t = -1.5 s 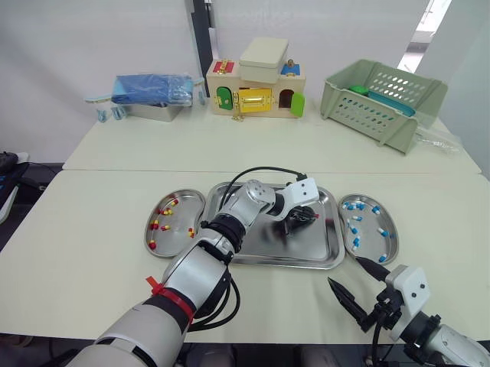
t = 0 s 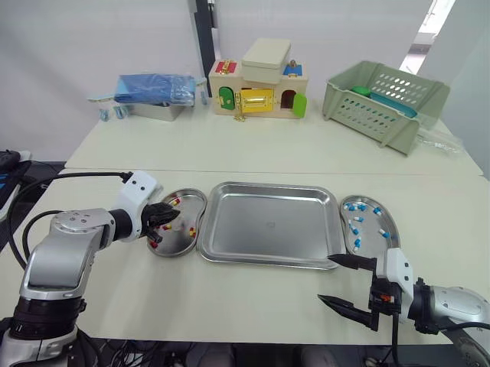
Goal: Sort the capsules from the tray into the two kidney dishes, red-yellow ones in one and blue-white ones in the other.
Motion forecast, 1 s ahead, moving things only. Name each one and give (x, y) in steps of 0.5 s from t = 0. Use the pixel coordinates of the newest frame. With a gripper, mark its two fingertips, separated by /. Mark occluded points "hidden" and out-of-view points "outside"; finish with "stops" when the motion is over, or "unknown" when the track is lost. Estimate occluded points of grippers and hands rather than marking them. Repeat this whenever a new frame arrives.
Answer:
left gripper: (180, 213)/(178, 210) (184, 219)/(163, 203) (117, 249)/(88, 230)
right gripper: (318, 295)/(327, 257) (327, 289)/(338, 253) (387, 268)/(402, 241)

